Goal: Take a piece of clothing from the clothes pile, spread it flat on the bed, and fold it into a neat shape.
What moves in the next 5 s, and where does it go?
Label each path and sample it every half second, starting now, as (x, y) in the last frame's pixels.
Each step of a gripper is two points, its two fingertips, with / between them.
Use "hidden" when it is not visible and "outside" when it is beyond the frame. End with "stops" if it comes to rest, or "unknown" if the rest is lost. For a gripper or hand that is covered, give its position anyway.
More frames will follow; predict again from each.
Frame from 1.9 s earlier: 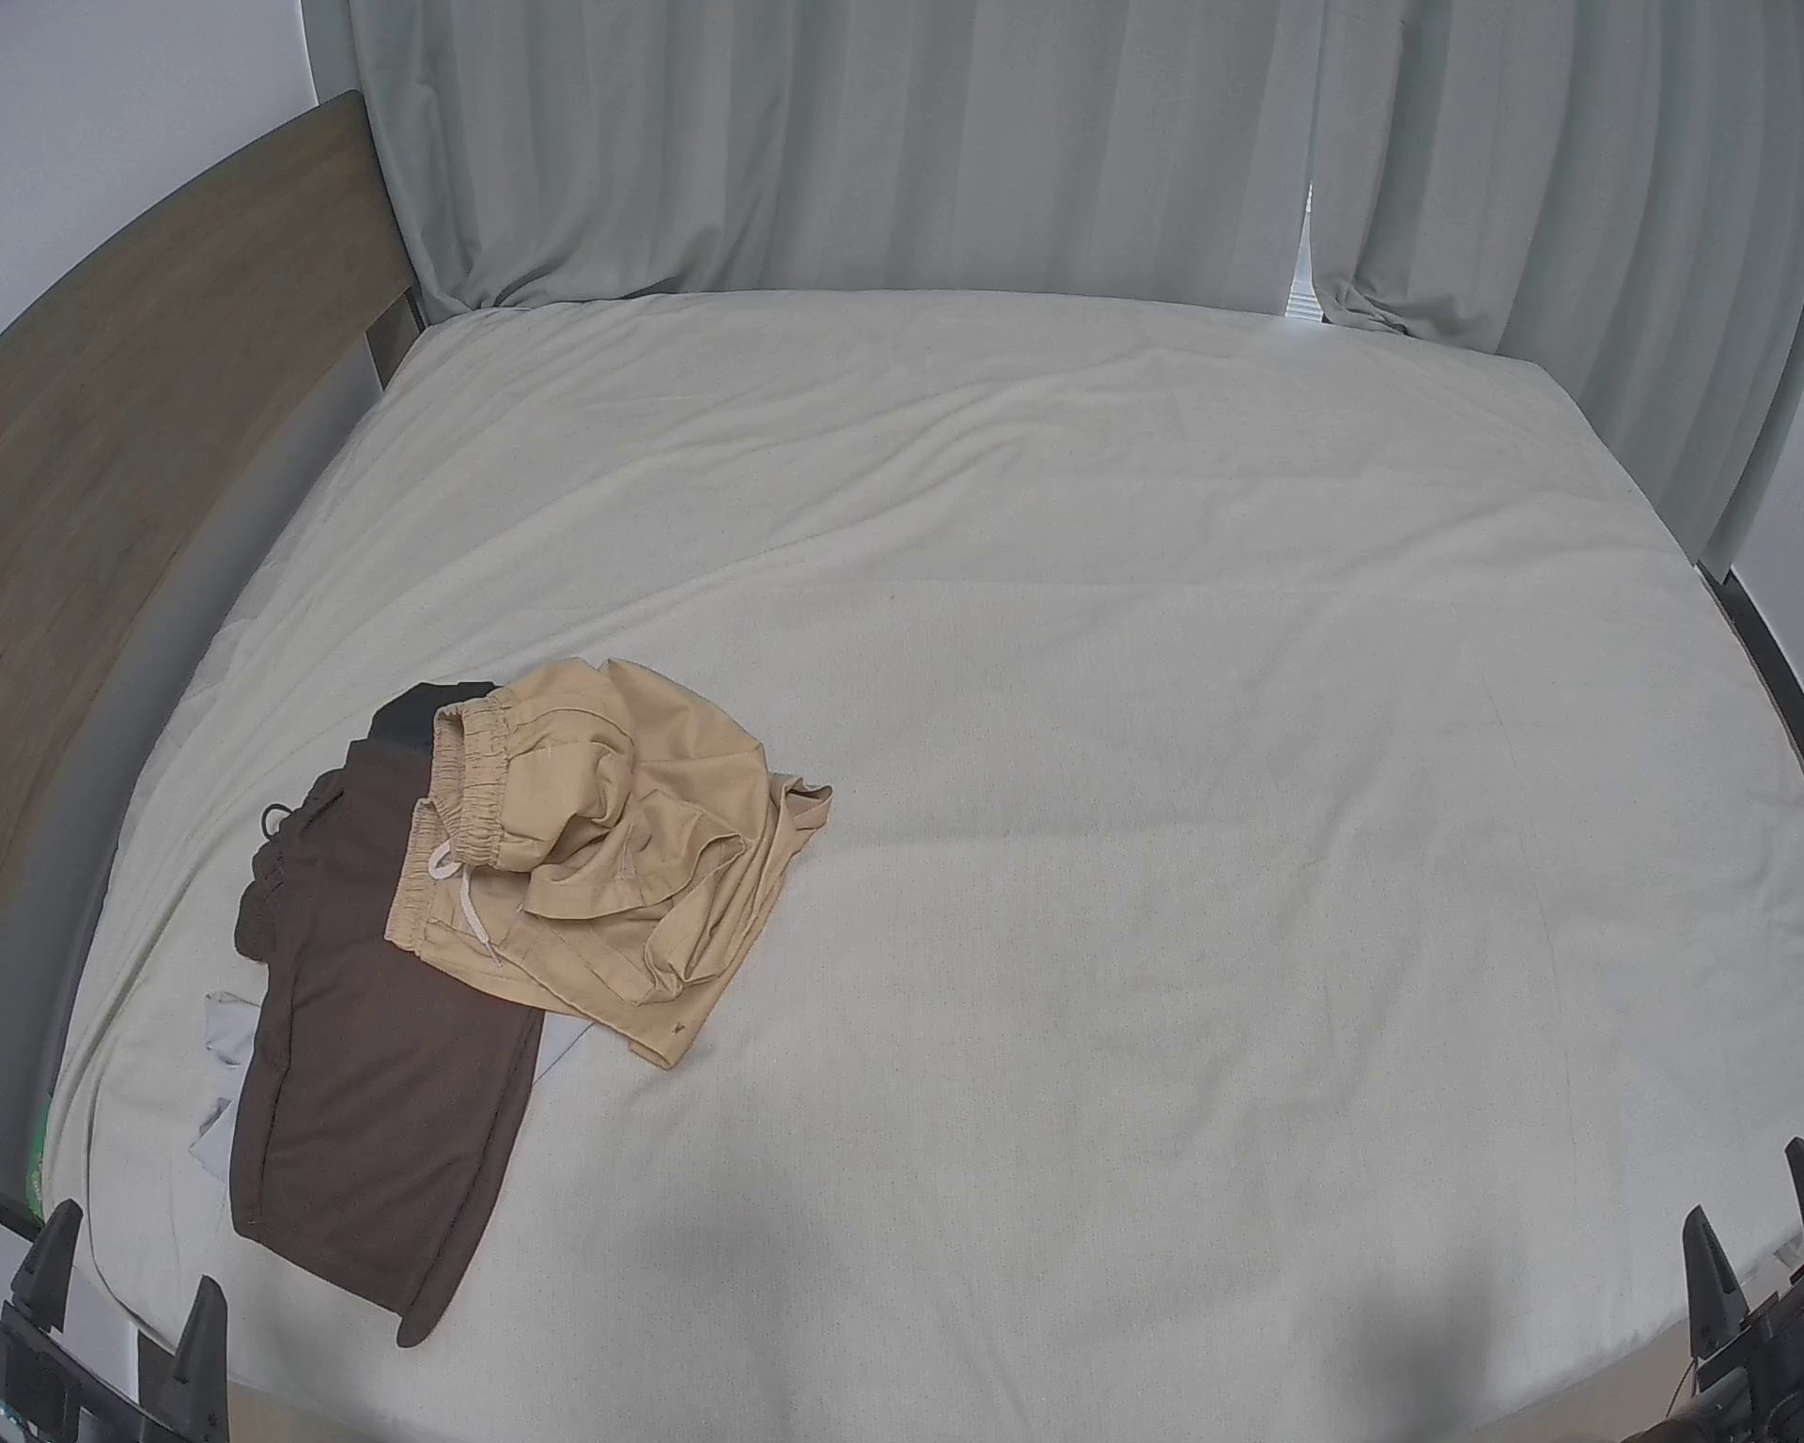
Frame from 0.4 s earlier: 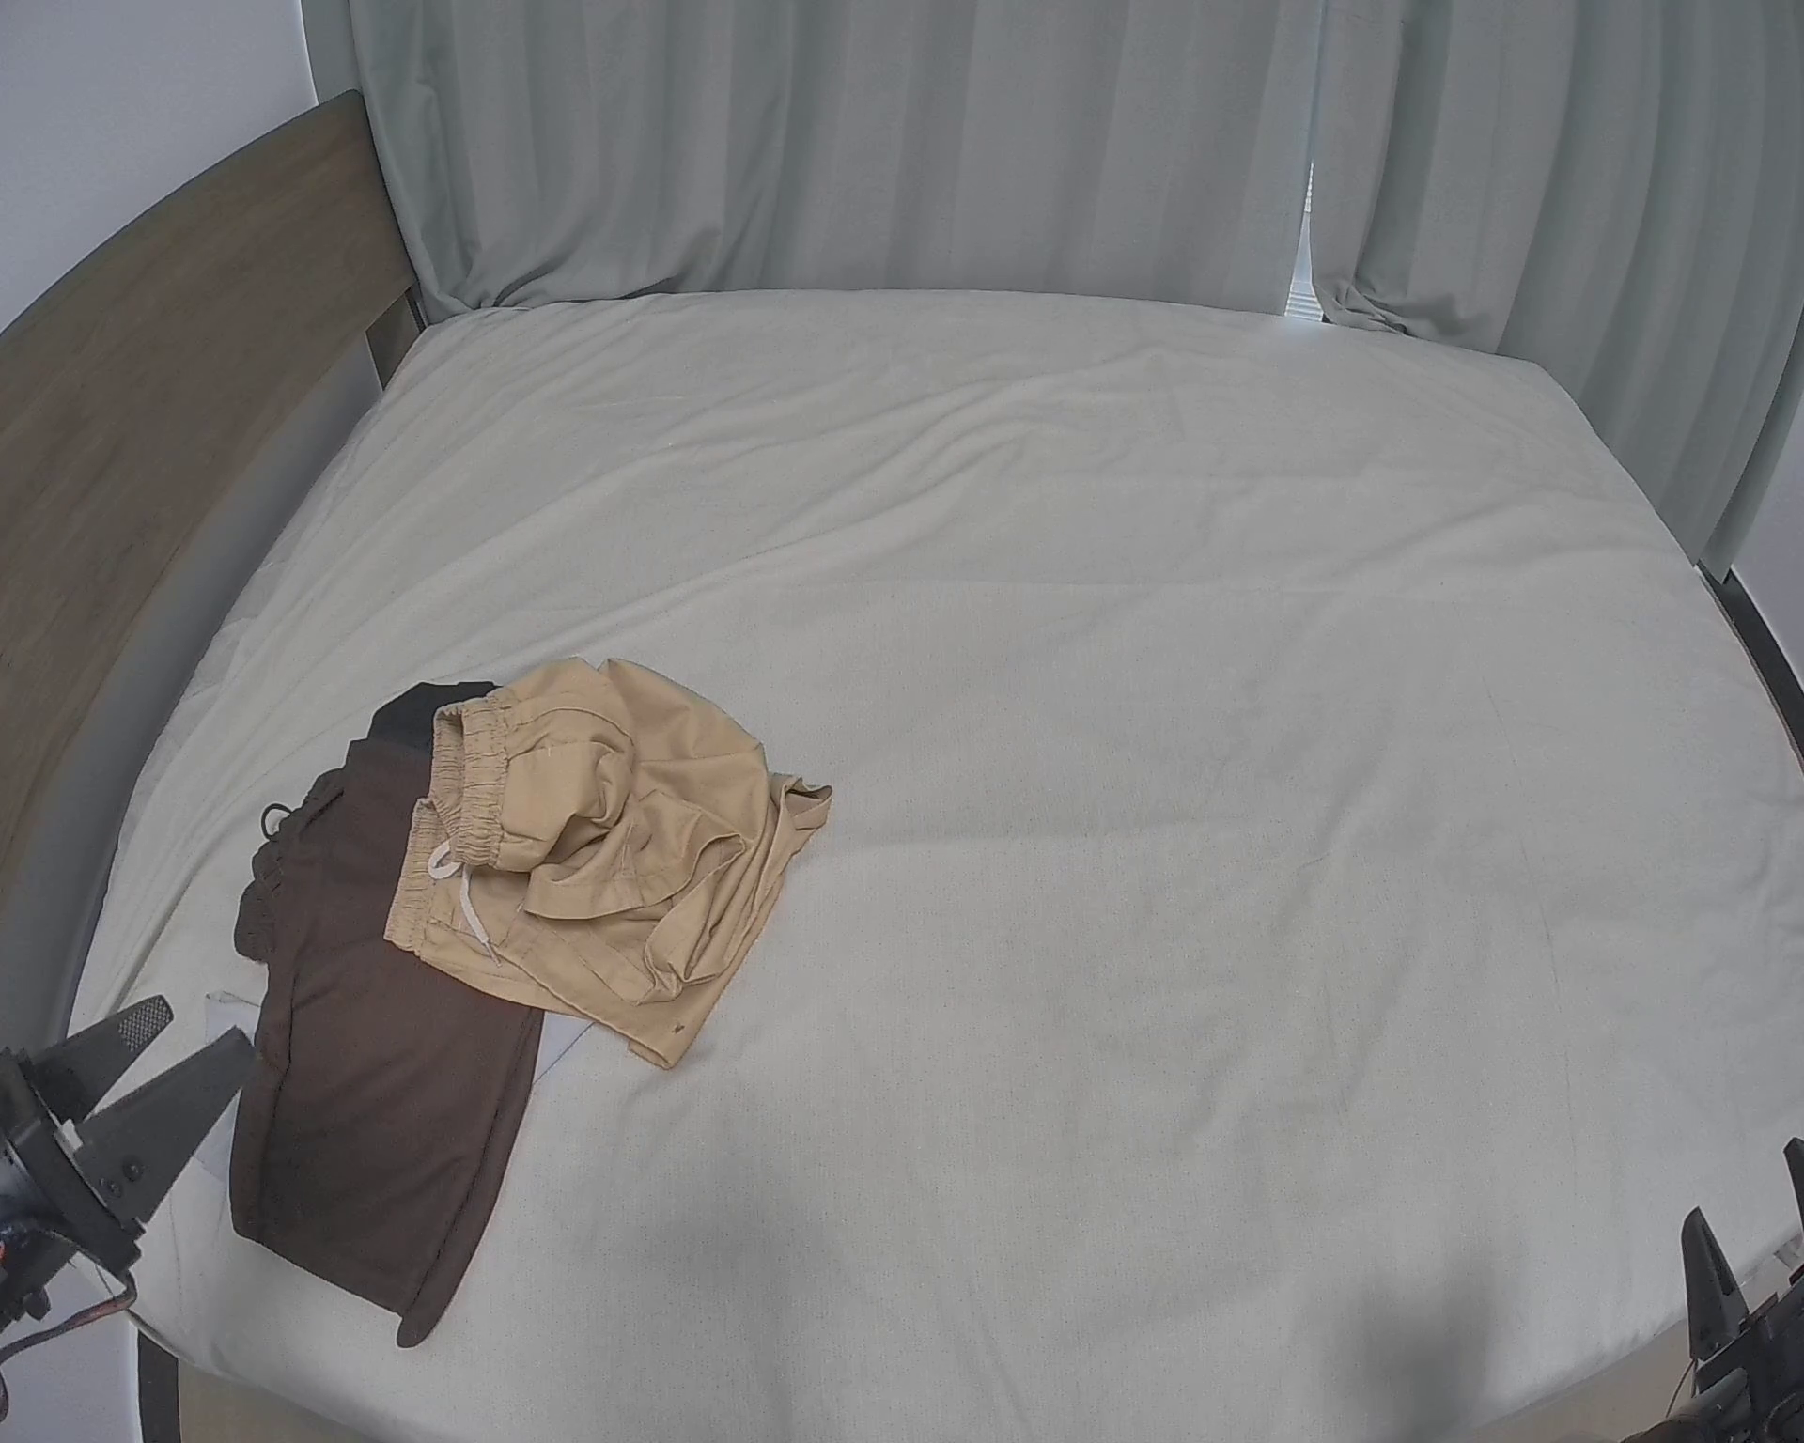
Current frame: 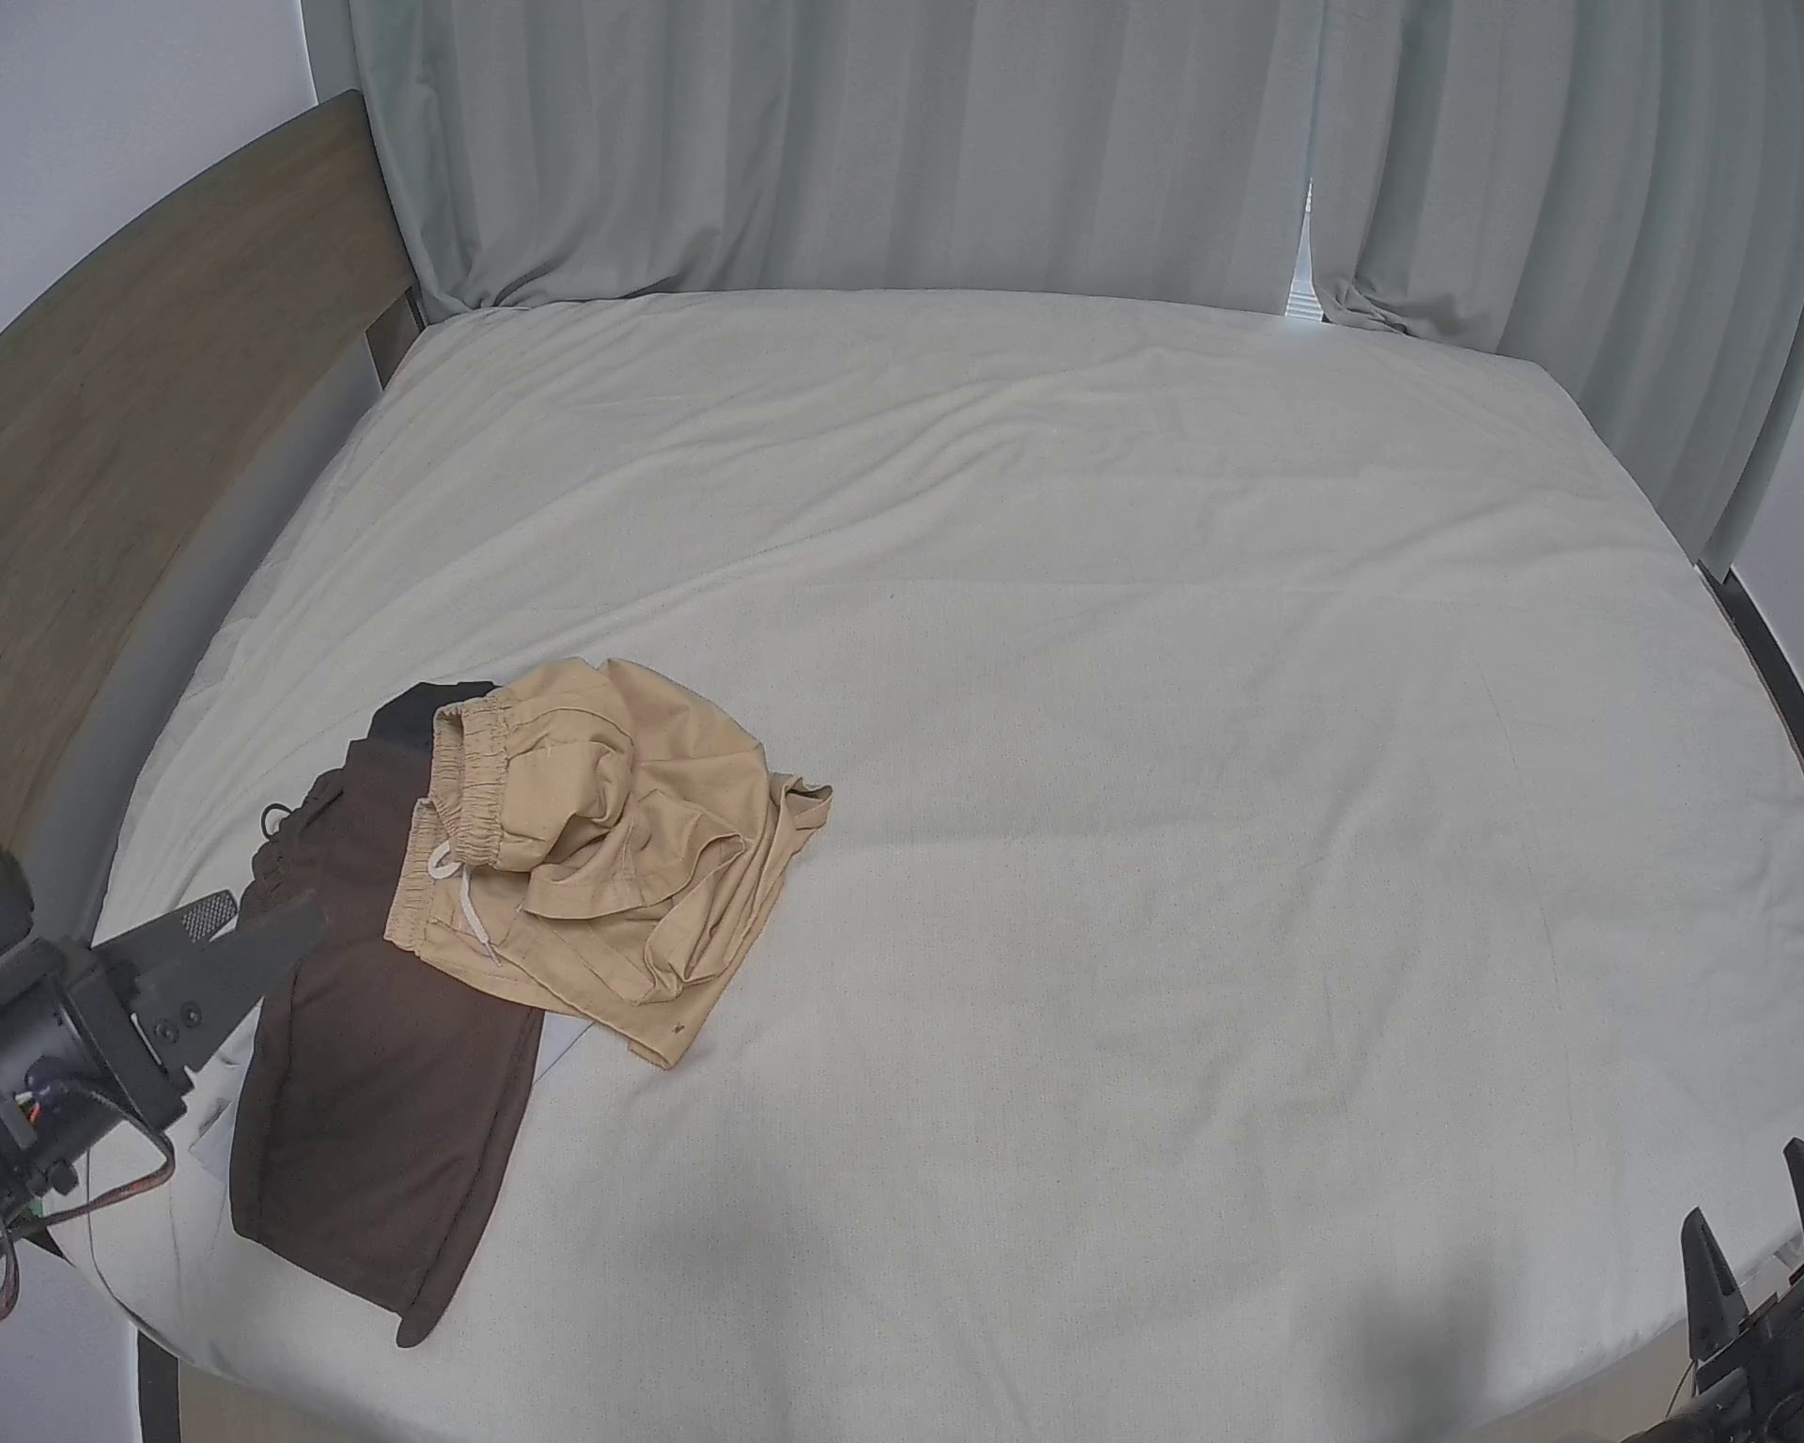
robot's left gripper: (223, 896)/(303, 905) (283, 852)/(359, 840) (331, 820)/(412, 794) (369, 803)/(449, 771) (409, 768)/(484, 726) (450, 749)/(521, 701) (502, 749)/(573, 705) (522, 756)/(592, 714) (553, 739)/(561, 734) (546, 730)/(550, 727) (540, 700)/(543, 697)

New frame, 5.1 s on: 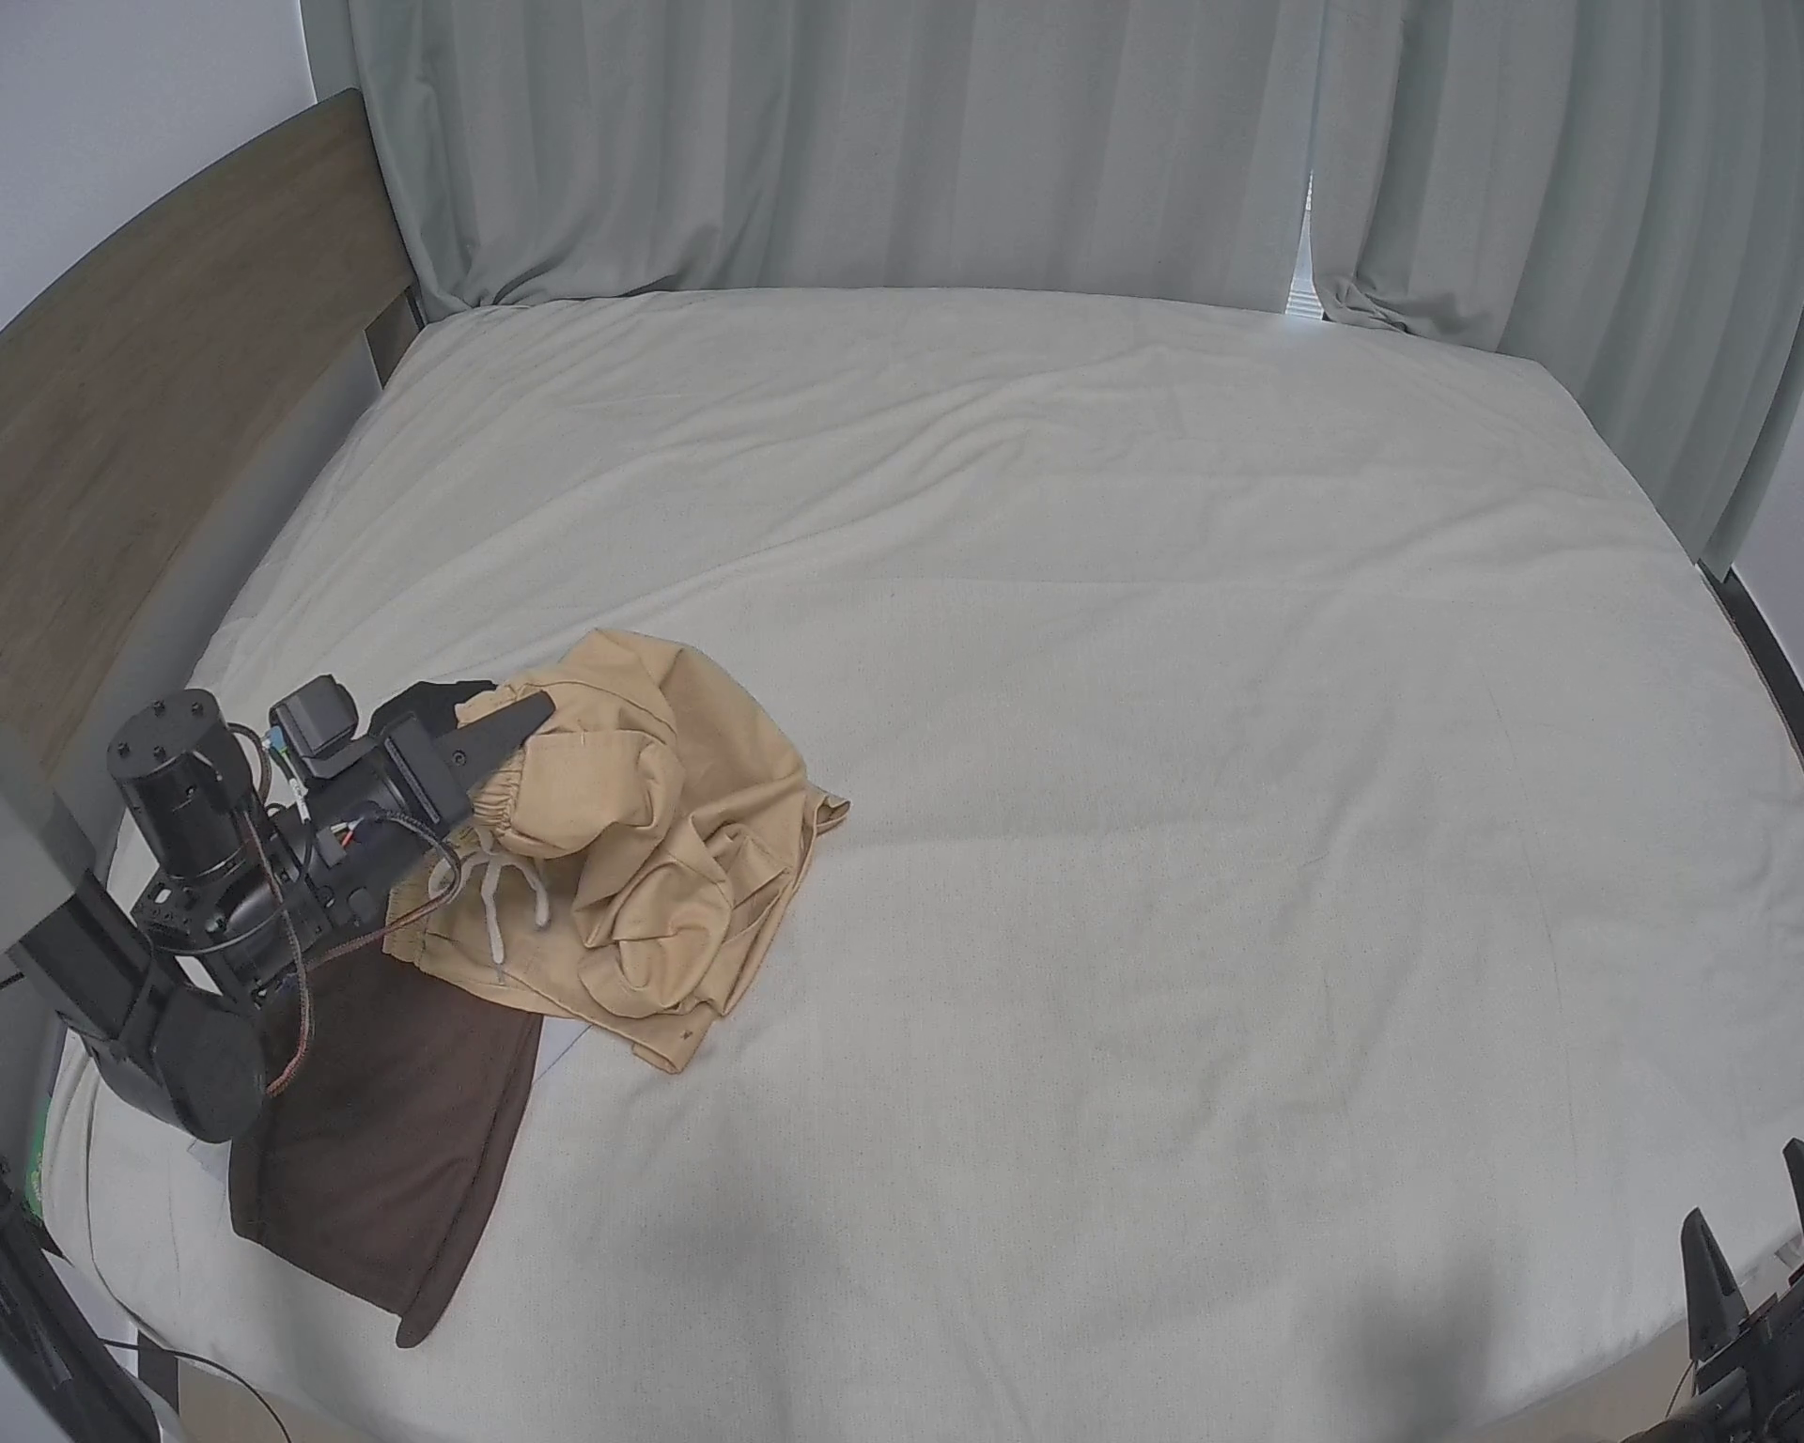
tan drawstring shorts: (617, 840) (631, 854) (654, 865) (682, 865) (730, 885) (840, 917) (991, 957) (1105, 971) (1196, 970) (1192, 963) (1077, 989)
robot's left gripper: (540, 704)/(543, 701) (556, 726)/(560, 723) (596, 725)/(599, 720) (656, 665)/(659, 658) (748, 647)/(751, 638) (859, 578)/(861, 566) (1086, 568)/(1089, 554) (1293, 613)/(1298, 600) (1405, 561)/(1409, 547) (1325, 488)/(1327, 472) (1031, 622)/(1034, 610)

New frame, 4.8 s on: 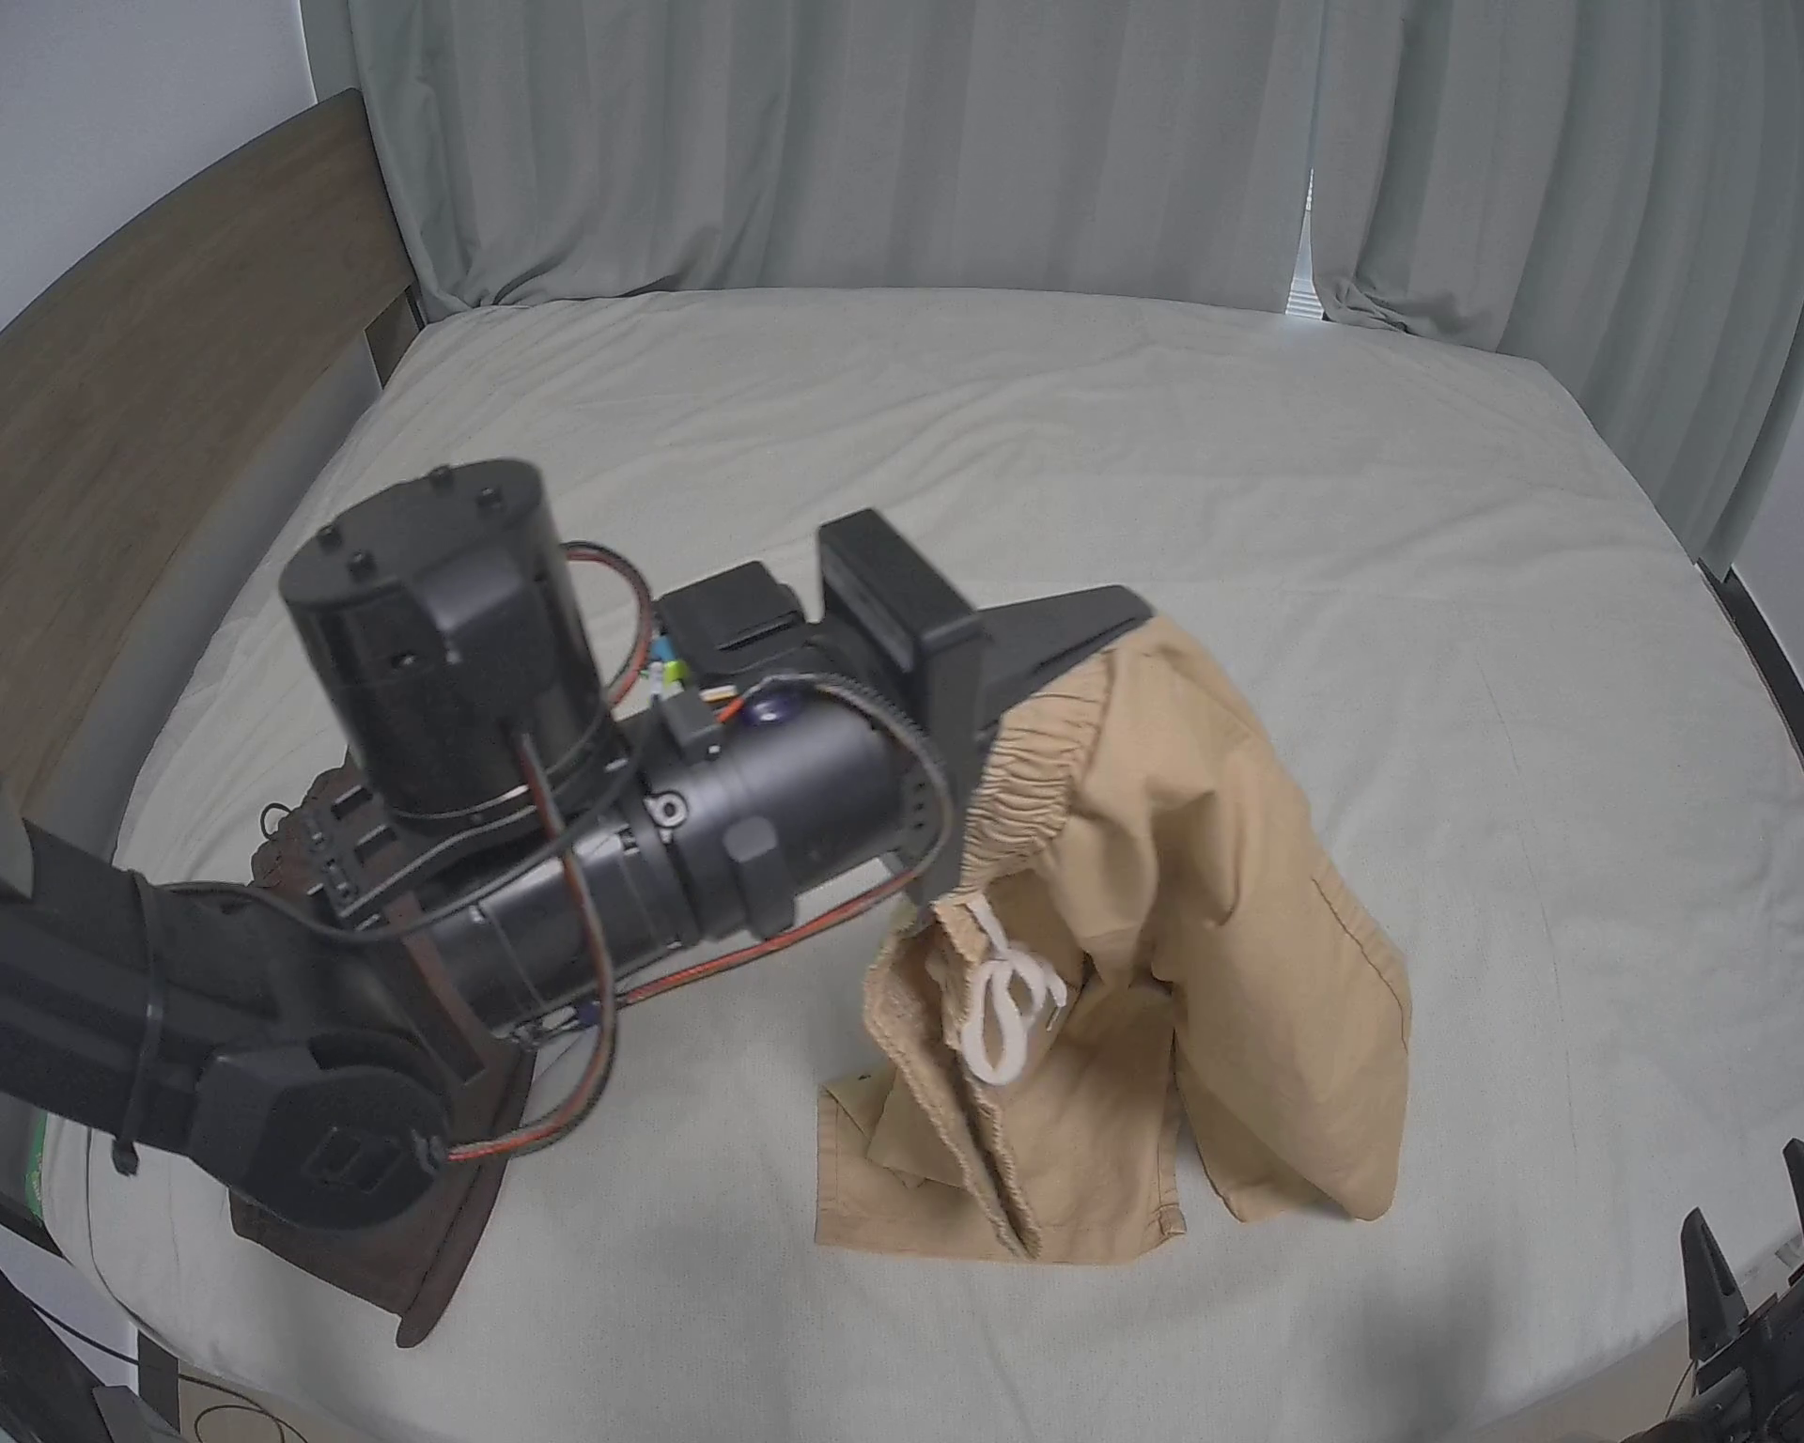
tan drawstring shorts: (1125, 984) (1006, 998) (982, 1023) (958, 1049) (949, 1055) (945, 1057) stops
robot's left gripper: (1147, 615)/(1150, 601) (869, 668)/(871, 659) (739, 709)/(741, 702) (708, 849)/(713, 847) (676, 865)/(680, 862) (669, 866)/(674, 864) (670, 865)/(675, 863) (670, 861)/(674, 858) (668, 861)/(673, 859) (645, 858)/(650, 856) (634, 857)/(638, 855)
robot's right gripper: (1701, 1204)/(1794, 1139) (1701, 1204)/(1794, 1139) (1701, 1204)/(1794, 1139) (1701, 1203)/(1794, 1139) (1700, 1205)/(1794, 1138) (1699, 1206)/(1792, 1139) (1781, 1099)/outside (1685, 966)/(1719, 925) (1488, 856)/(1534, 829) (1342, 917)/(1401, 909) (1305, 969)/(1370, 970)

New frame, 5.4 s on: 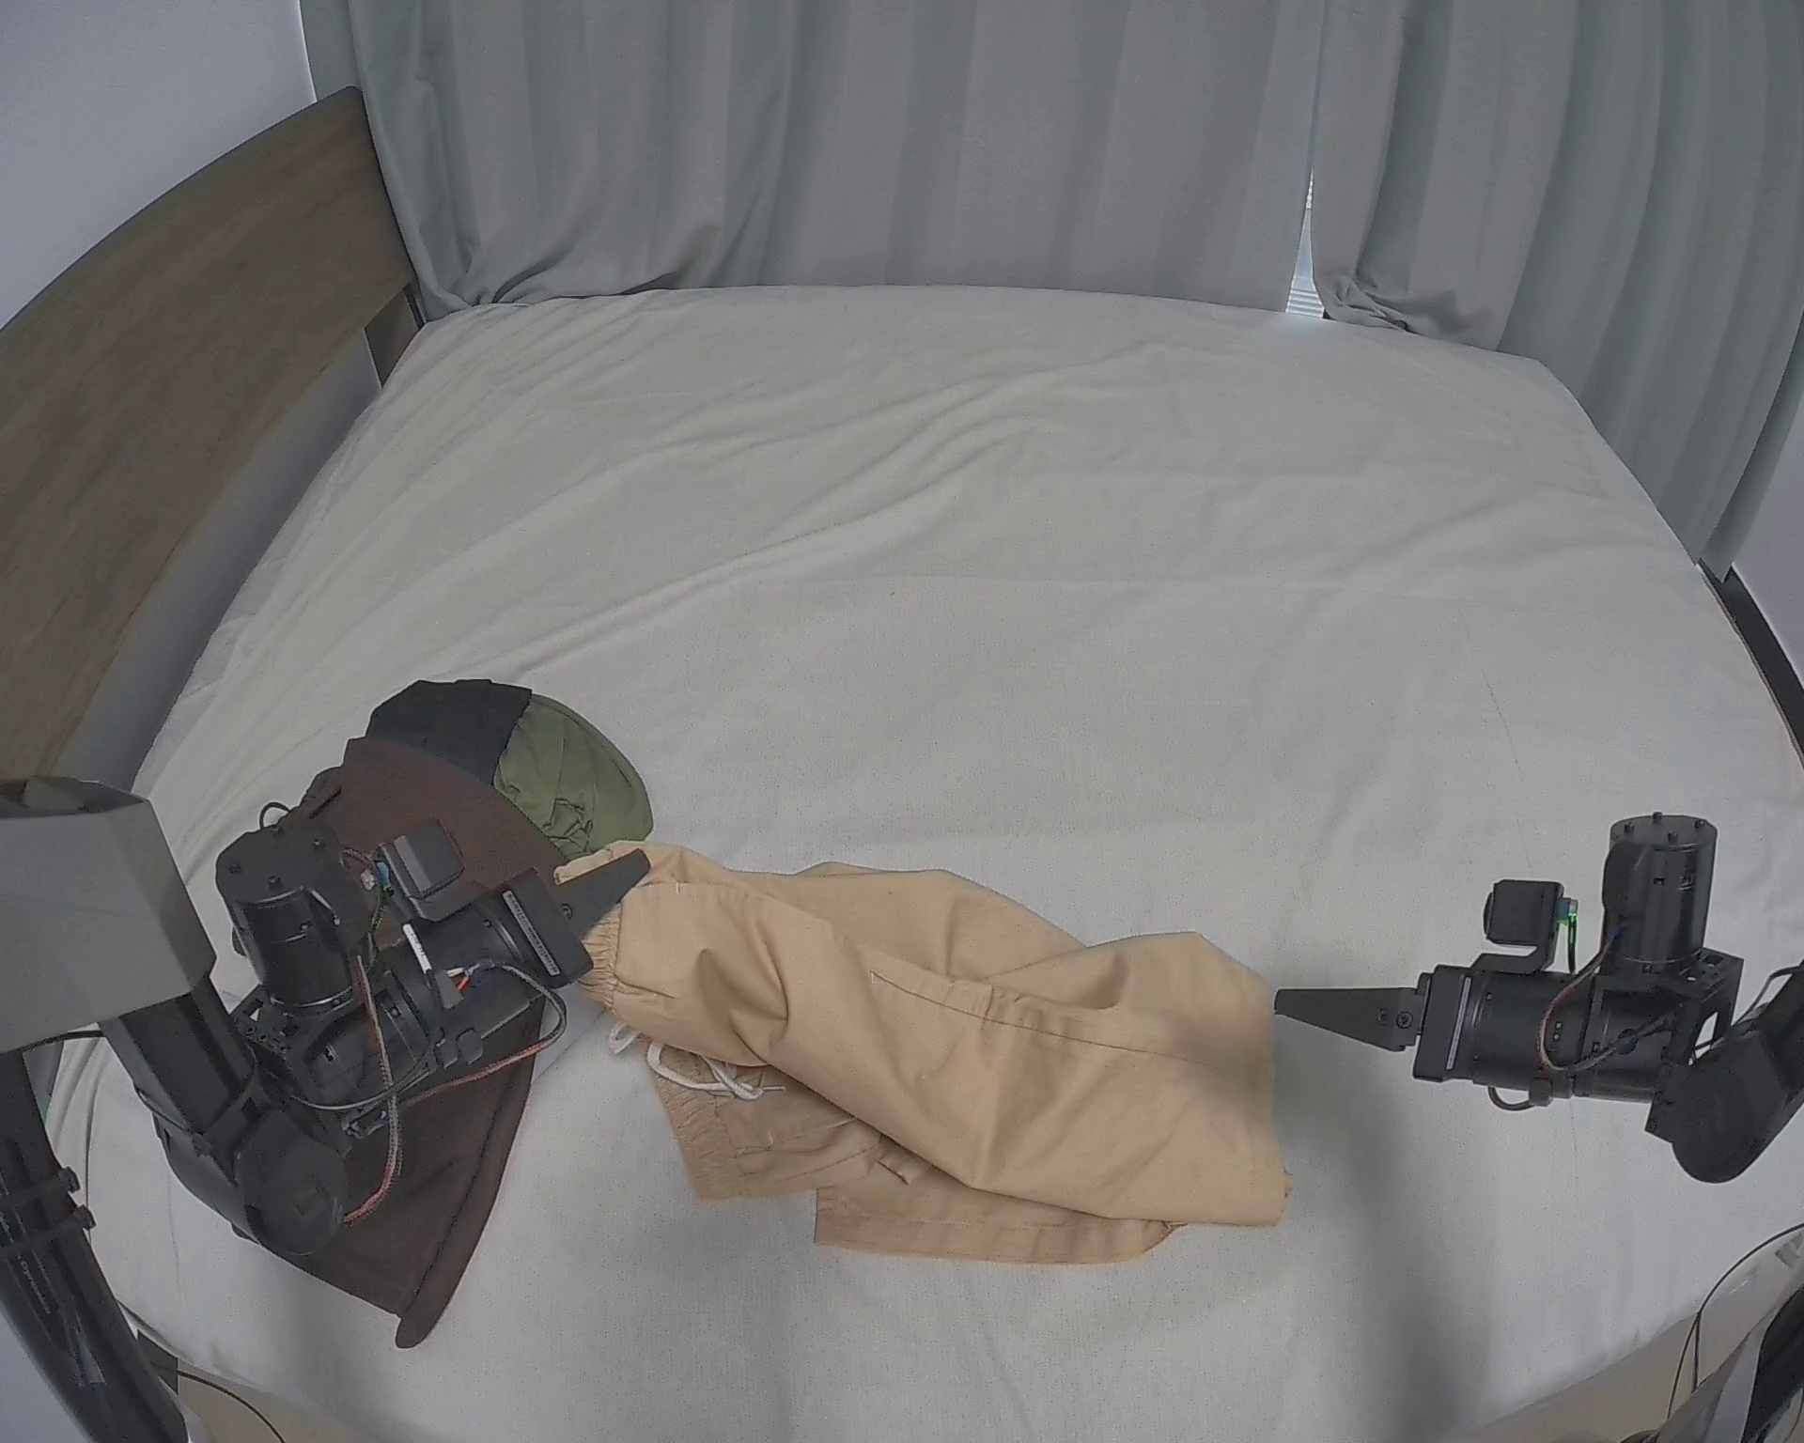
tan drawstring shorts: (927, 1057) (927, 1057) (927, 1057) (927, 1057) (933, 1059) (936, 1060) (936, 1060) (939, 1060) (938, 1045) (935, 1019) (932, 993)
robot's left gripper: (635, 860)/(640, 858) (635, 861)/(640, 859) (636, 864)/(641, 861) (637, 863)/(642, 861) (639, 868)/(644, 866) (643, 869)/(648, 867) (647, 874)/(652, 872) (651, 878)/(656, 875) (657, 839)/(662, 837) (657, 798)/(663, 799) (624, 740)/(630, 741)
robot's right gripper: (1283, 991)/(1350, 994) (1262, 1049)/(1331, 1056) (1230, 1046)/(1295, 1059) (1188, 1072)/(1246, 1093) (1201, 1072)/(1246, 1087) (1210, 1068)/(1248, 1076) (1181, 1075)/(1223, 1075) (1189, 1073)/(1206, 1072) (1210, 1049)/(1212, 1049) (1247, 1001)/(1248, 1000) (1276, 931)/(1277, 930)

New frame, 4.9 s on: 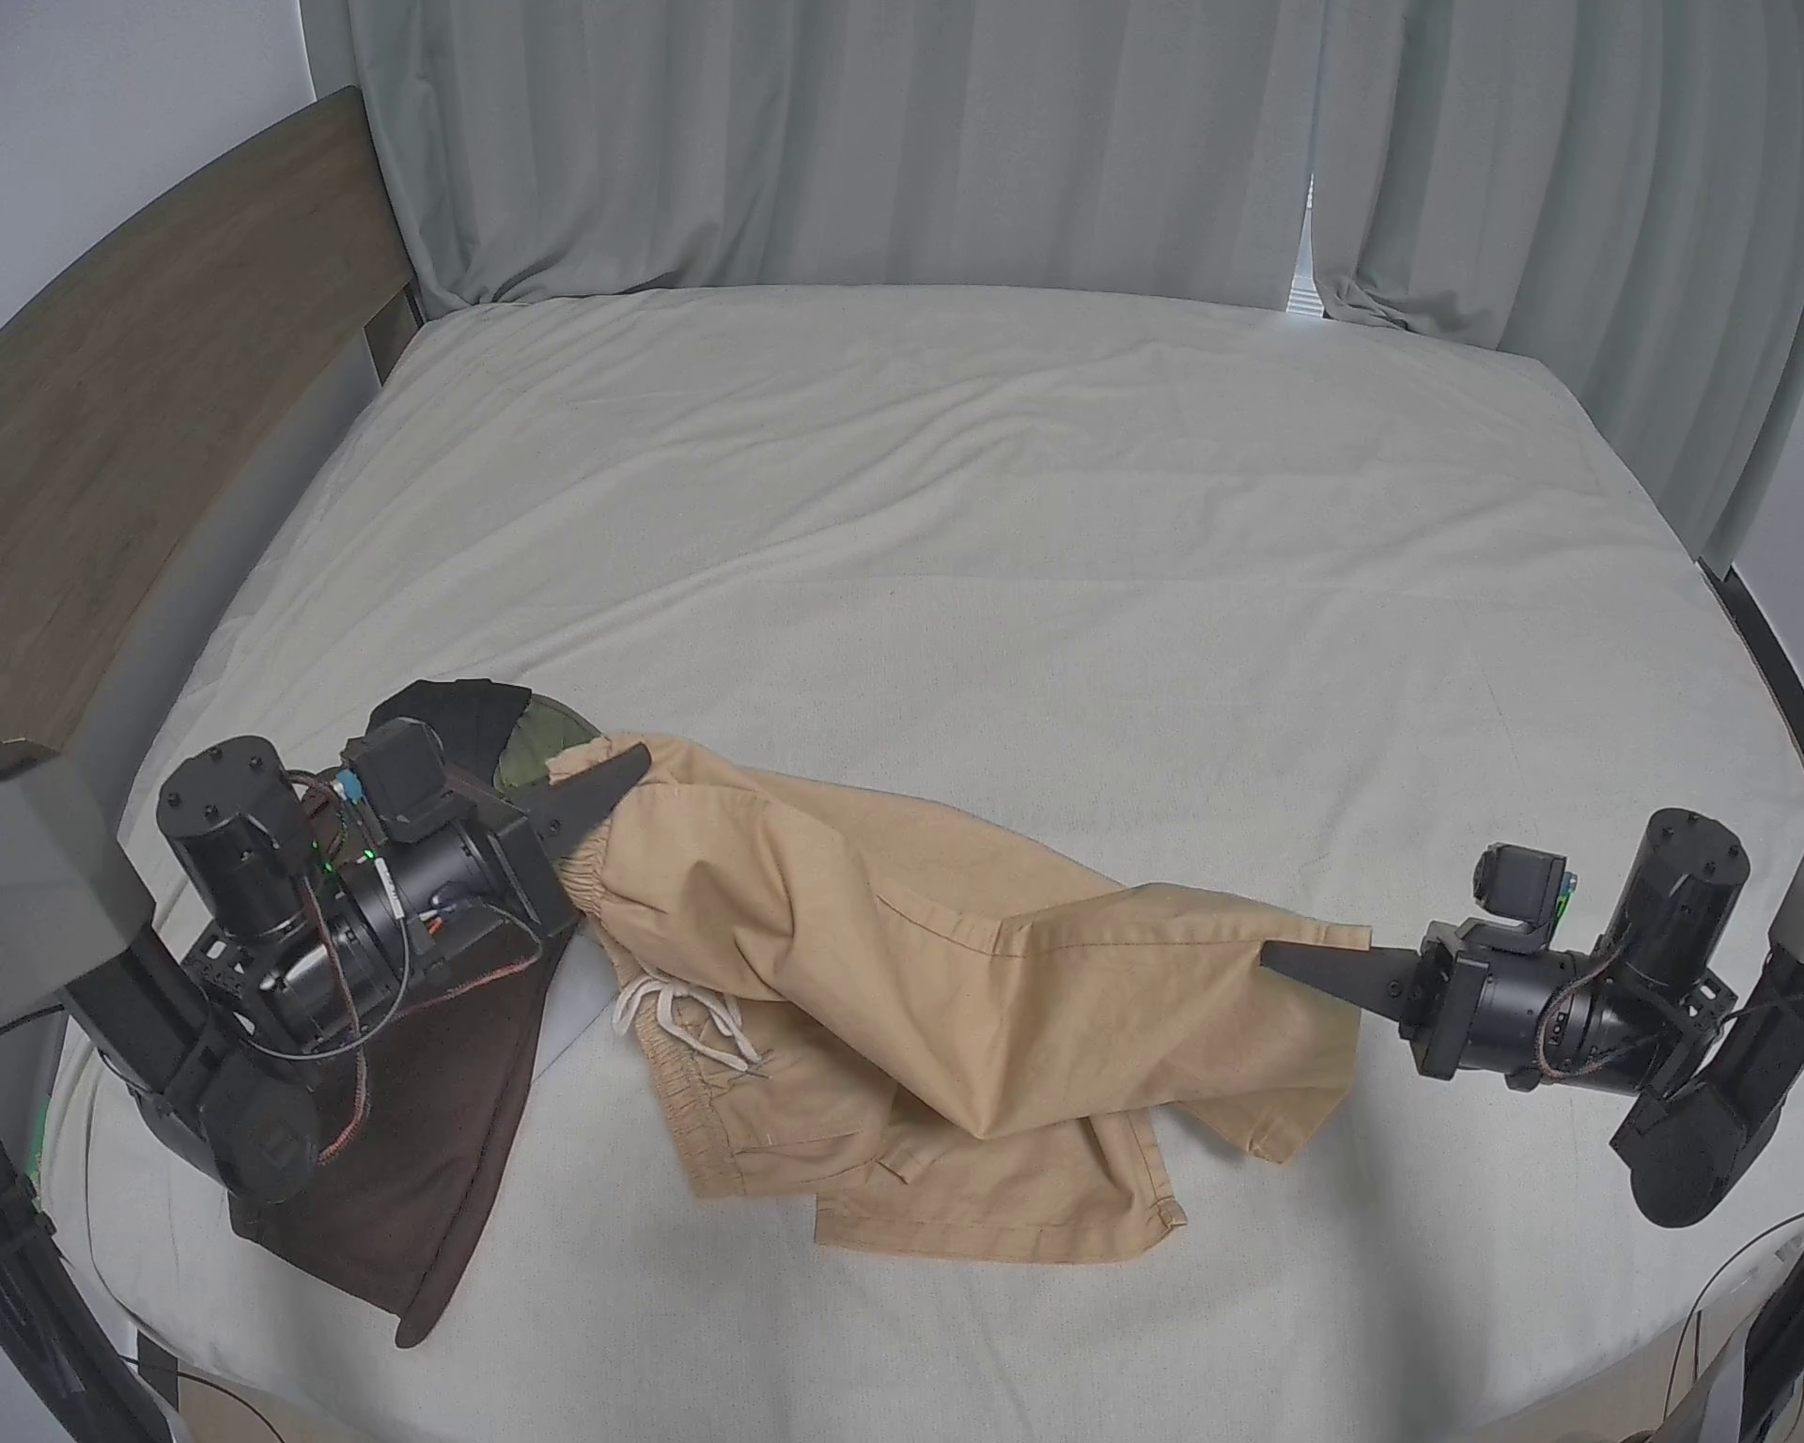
tan drawstring shorts: (933, 998) (927, 975) (933, 961) (939, 941) (943, 919) (944, 900) (942, 889) (939, 882) (936, 885) (925, 874) (921, 877)
robot's left gripper: (635, 753)/(641, 755) (611, 725)/(617, 728) (610, 713)/(615, 715) (609, 693)/(614, 695) (584, 673)/(590, 674) (560, 663)/(565, 664) (534, 661)/(539, 663) (523, 663)/(528, 665) (528, 669)/(534, 670) (544, 632)/(550, 632) (572, 628)/(577, 628)
robot's right gripper: (1268, 946)/(1269, 945) (1290, 894)/(1291, 892) (1310, 835)/(1311, 834) (1335, 767)/(1336, 767) (1352, 734)/(1353, 733) (1379, 701)/(1380, 701) (1391, 689)/(1392, 688) (1391, 688)/(1392, 688) (1373, 692)/(1374, 692) (1331, 658)/(1332, 658) (1303, 630)/(1305, 630)

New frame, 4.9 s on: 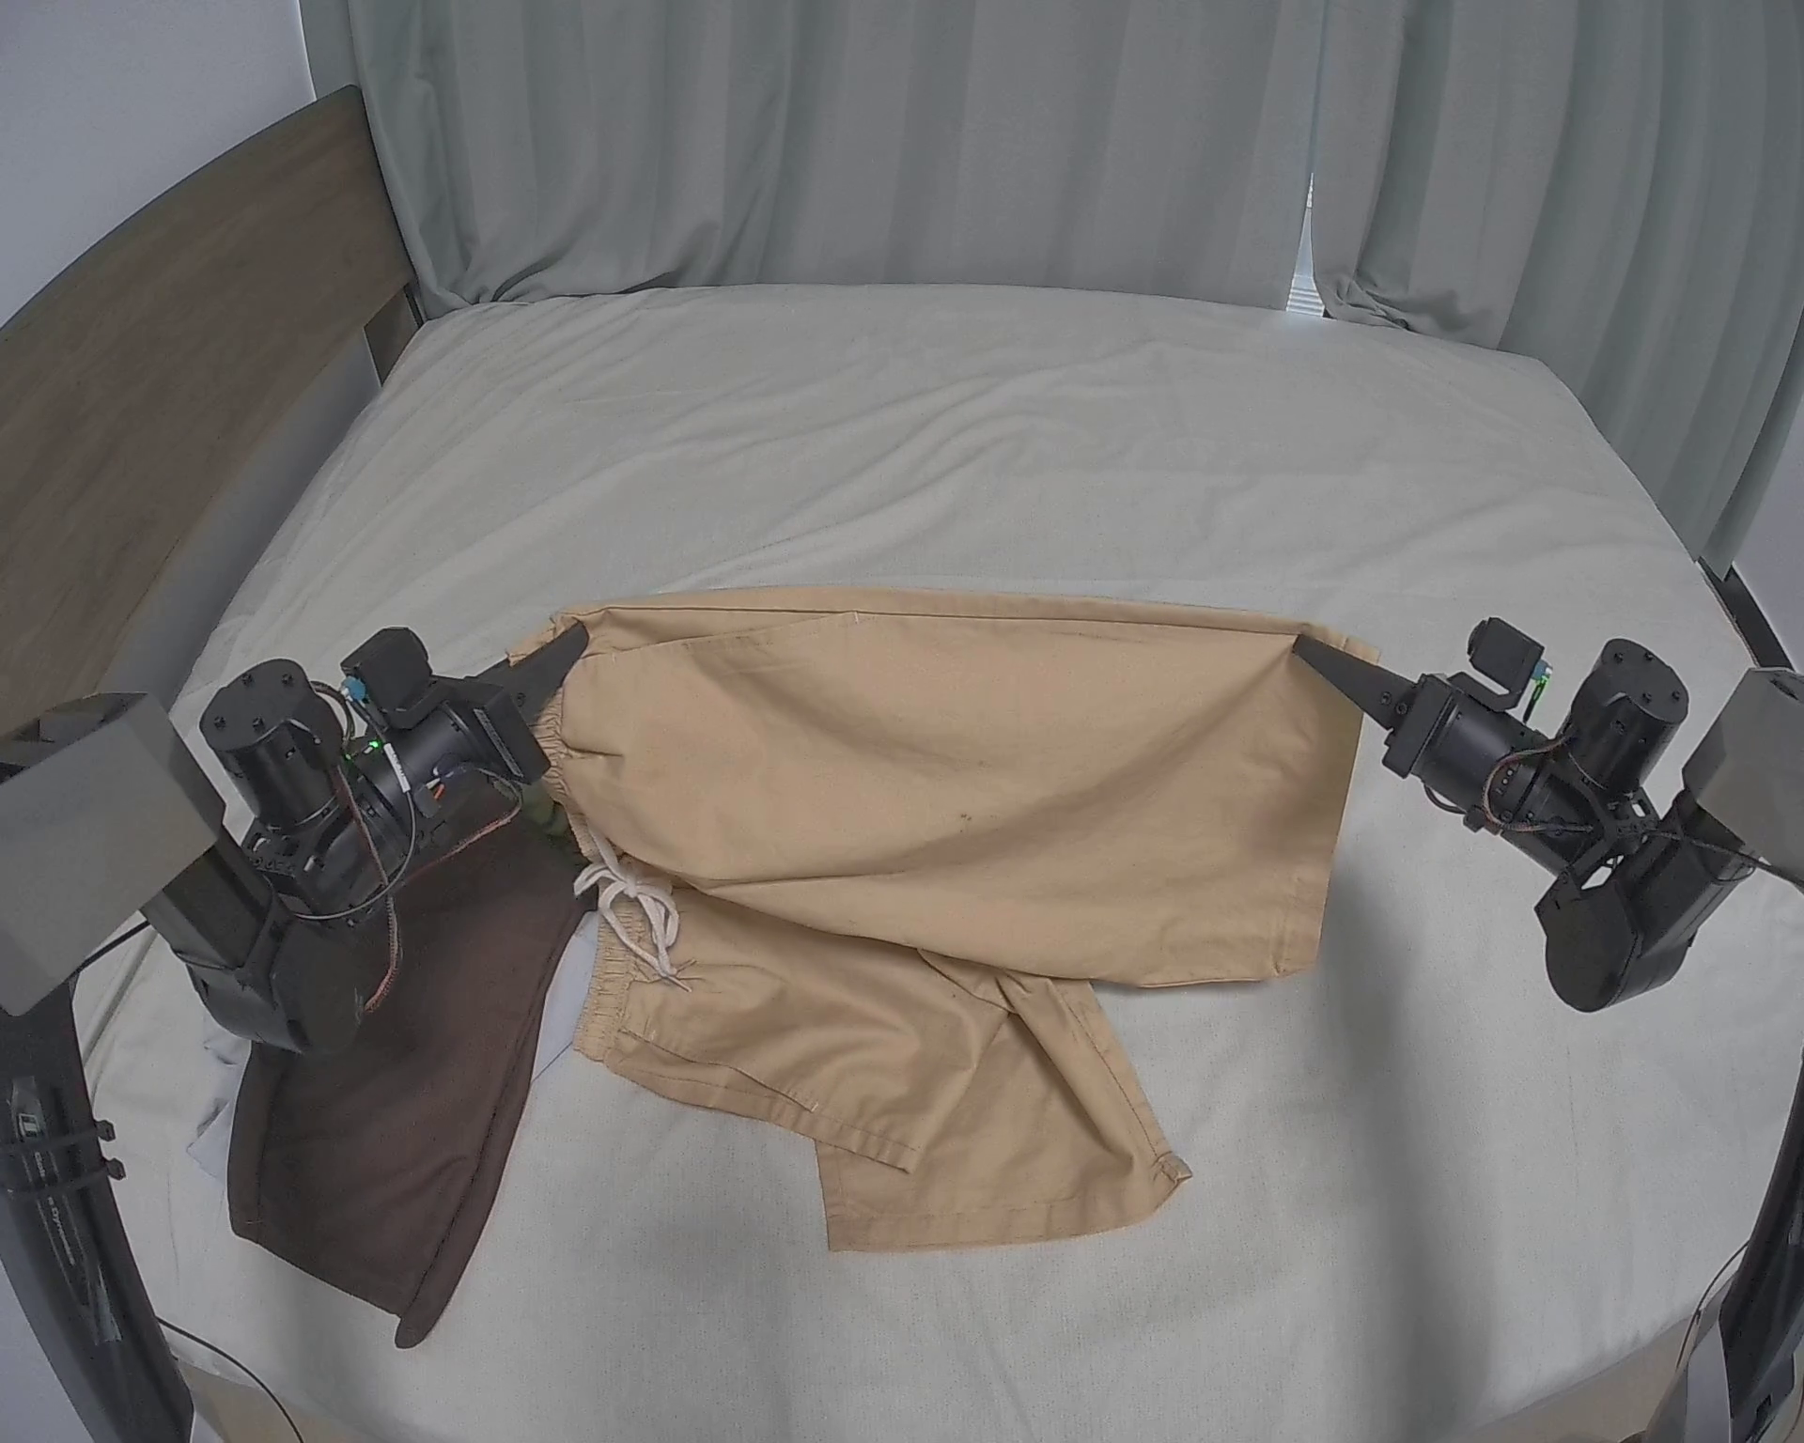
tan drawstring shorts: (922, 876) (919, 879) (919, 885) (914, 894) (896, 931) stops
robot's left gripper: (567, 631)/(572, 631) (592, 619)/(597, 619) (610, 626)/(615, 626) (617, 629)/(623, 629) (604, 664)/(676, 642) (567, 753)/(642, 722) (510, 793)/(586, 773) (486, 818)/(569, 829) (495, 845)/(582, 868) stops
robot's right gripper: (1308, 638)/(1310, 639) (1282, 630)/(1283, 630) (1258, 642)/(1260, 642) (1254, 637)/(1257, 638) (1231, 636)/(1275, 647) (1241, 773)/(1292, 779) (1254, 871)/(1311, 873) (1213, 974)/(1277, 974) (1183, 1040)/(1253, 1055) (1149, 1117)/(1223, 1136) (1107, 1160)/(1183, 1180)

